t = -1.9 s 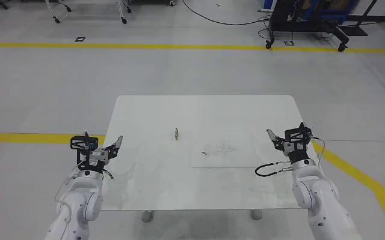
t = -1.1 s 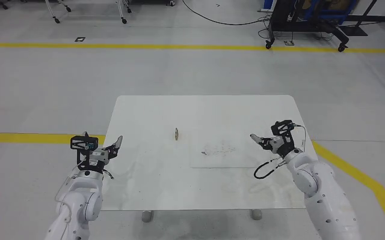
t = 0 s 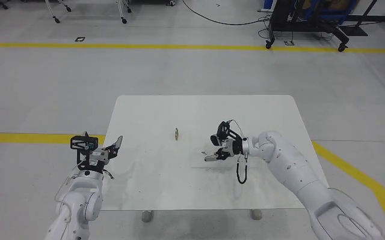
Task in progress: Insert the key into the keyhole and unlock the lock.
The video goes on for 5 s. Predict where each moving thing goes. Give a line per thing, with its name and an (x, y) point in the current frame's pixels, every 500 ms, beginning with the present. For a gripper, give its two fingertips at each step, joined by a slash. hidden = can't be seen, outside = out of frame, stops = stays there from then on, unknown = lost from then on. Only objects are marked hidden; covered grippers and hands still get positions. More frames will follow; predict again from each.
small silver key: (204, 153) (204, 153) (204, 153) (206, 148) (209, 141) (209, 140) (209, 140) (209, 140) (209, 140) (209, 140) (209, 135)
white paper sheet: (222, 148) (222, 148) (222, 147) (225, 144) (229, 139) (229, 138) (229, 138) (229, 139) (229, 142) (230, 146) (230, 149)
robot's left gripper: (87, 133)/(126, 138) (87, 133)/(126, 138) (87, 133)/(126, 138) (87, 133)/(126, 138) (87, 133)/(126, 138) (122, 128)/(156, 141) (169, 120)/(191, 146) (183, 124)/(202, 149) (183, 126)/(199, 152) (170, 106)/(194, 130) (128, 124)/(159, 138)
robot's right gripper: (205, 161)/(212, 139) (207, 161)/(209, 142) (203, 156)/(204, 144) (203, 147)/(203, 146) (207, 139)/(207, 138) (207, 139)/(207, 138) (207, 139)/(207, 138) (207, 139)/(207, 138) (207, 139)/(207, 138) (207, 139)/(207, 138) (205, 134)/(205, 134)

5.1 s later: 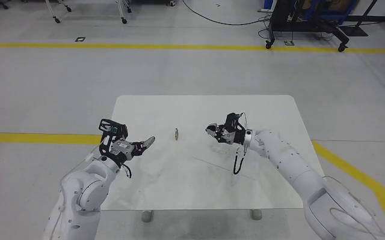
small silver key: (208, 133) (210, 124) (200, 120) (195, 125) (190, 125) (187, 129) (185, 130) (186, 129) (191, 124) (192, 121) (191, 125)
robot's left gripper: (127, 127)/(158, 140) (133, 131)/(162, 145) (167, 137)/(179, 125) (171, 133)/(181, 123) (180, 133)/(189, 131) (183, 133)/(187, 132) (184, 132)/(184, 132) (178, 127)/(179, 127) (166, 129)/(183, 122) (181, 131)/(195, 127) (183, 128)/(190, 126)
robot's right gripper: (205, 130)/(205, 130) (210, 121)/(210, 121) (202, 113)/(202, 113) (197, 117)/(197, 117) (191, 119)/(191, 119) (186, 122)/(186, 123) (184, 124)/(184, 124) (188, 122)/(188, 122) (191, 119)/(191, 119) (192, 116)/(192, 116) (193, 120)/(193, 120)

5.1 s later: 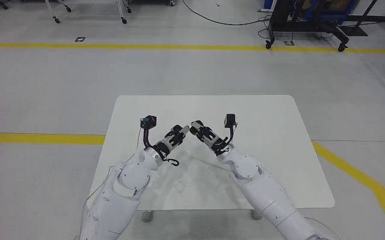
robot's left gripper: (184, 129)/(190, 126) (186, 128)/(189, 127) (187, 128)/(188, 128) (187, 127)/(187, 127) (186, 125)/(186, 125) (181, 130)/(184, 118) (190, 132)/(193, 129) (191, 134)/(194, 131) stops

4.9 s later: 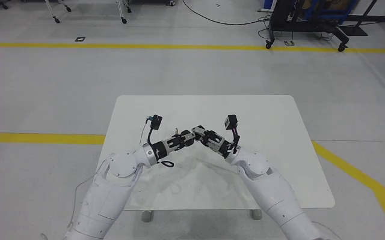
robot's left gripper: (194, 134)/(194, 134) (194, 135)/(196, 134) (191, 132)/(197, 131) (191, 130)/(201, 135) (190, 132)/(201, 138) (189, 132)/(198, 138) (183, 129)/(191, 132) (175, 124)/(186, 127) (180, 127)/(182, 124) (186, 131)/(188, 129) (187, 132)/(189, 131)

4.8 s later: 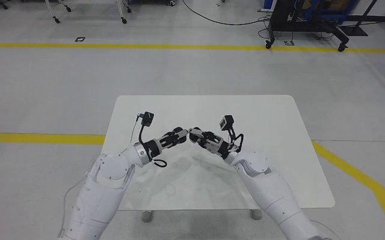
small silver key: (188, 131) (187, 131) (185, 129) (183, 126) (180, 127) (187, 144) (190, 150) (192, 152) (193, 152) (214, 131) (229, 122)
robot's left gripper: (186, 132)/(188, 130) (188, 132)/(188, 132) (187, 132)/(187, 132) (185, 129)/(185, 129) (180, 126)/(180, 126) (186, 146)/(186, 146) (191, 150)/(191, 150) (192, 151)/(192, 151) (192, 151)/(193, 151) (179, 140)/(191, 136) (156, 128)/(185, 134)
robot's right gripper: (190, 130)/(190, 130) (190, 130)/(189, 130) (190, 130)/(189, 131) (192, 126)/(188, 135) (198, 124)/(192, 140) (203, 147)/(202, 156) (195, 150)/(193, 157) (193, 152)/(192, 156) (193, 152)/(193, 153) (214, 132)/(214, 132) (230, 122)/(230, 122)

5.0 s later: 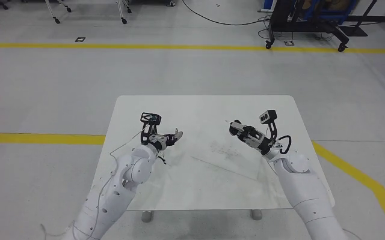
small silver key: (229, 122) (229, 122) (229, 122) (229, 122) (229, 122) (229, 122) (228, 122) (220, 122) (202, 123) (189, 126) (185, 131)
brass padlock: (176, 134) (176, 134) (176, 134) (176, 134) (179, 137) (179, 136) (177, 131) (176, 128) (180, 130) (179, 129) (174, 124)
robot's left gripper: (156, 128)/(185, 134) (163, 131)/(190, 138) (172, 129)/(187, 133) (179, 130)/(179, 130) (183, 132)/(183, 132) (175, 136)/(175, 136) (176, 122)/(177, 122) (174, 118)/(174, 118) (193, 131)/(193, 131) (183, 123)/(183, 122) (177, 120)/(177, 119)
robot's right gripper: (230, 122)/(230, 122) (230, 122)/(230, 122) (230, 122)/(230, 122) (230, 122)/(230, 122) (230, 122)/(230, 122) (230, 122)/(230, 122) (230, 122)/(230, 122) (214, 120)/(214, 120) (200, 118)/(200, 119) (190, 127)/(190, 127) (186, 128)/(186, 128)

